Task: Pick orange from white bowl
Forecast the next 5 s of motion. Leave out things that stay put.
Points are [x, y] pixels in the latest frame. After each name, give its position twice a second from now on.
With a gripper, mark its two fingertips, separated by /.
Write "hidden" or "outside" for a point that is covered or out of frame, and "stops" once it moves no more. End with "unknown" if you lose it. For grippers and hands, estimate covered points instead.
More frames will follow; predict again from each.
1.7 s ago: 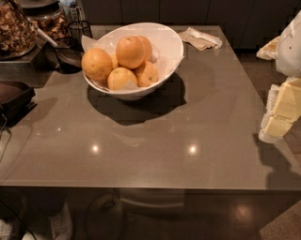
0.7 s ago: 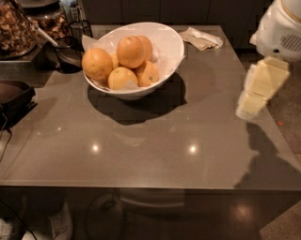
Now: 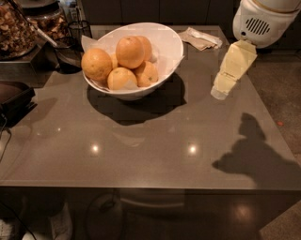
robot gripper: [218, 96]/[241, 35] [193, 90]/[221, 34] [181, 85]/[212, 32] [174, 81]/[206, 30] [166, 75]/[199, 27] [157, 69]/[193, 25] [142, 61]/[182, 22] [126, 54]/[169, 19] [121, 52]/[163, 18] [118, 50]/[160, 19] [113, 51]/[156, 23]

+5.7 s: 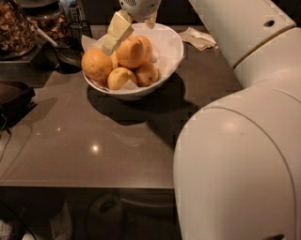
orange: [130, 52] [130, 52] [130, 52] [130, 52] [131, 52] [131, 53] [132, 53] [130, 52] [131, 50] [133, 48] [135, 45]
robot gripper: [106, 53]/[150, 27] [109, 55]/[151, 34] [109, 58]/[150, 40] [108, 61]/[148, 44] [114, 60]/[146, 46] [120, 60]/[145, 48] [120, 61]/[145, 48] [119, 58]/[143, 47] [121, 56]/[143, 45] [123, 54]/[145, 44] [125, 52]/[147, 42]

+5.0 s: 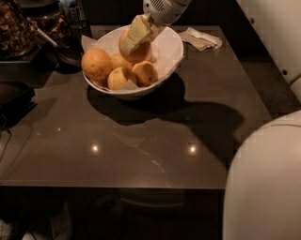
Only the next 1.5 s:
orange: [135, 45] [137, 48] [139, 49] [144, 48]
robot gripper: [125, 52]/[147, 42] [127, 55]/[149, 45] [129, 56]/[151, 46] [131, 56]/[155, 46]

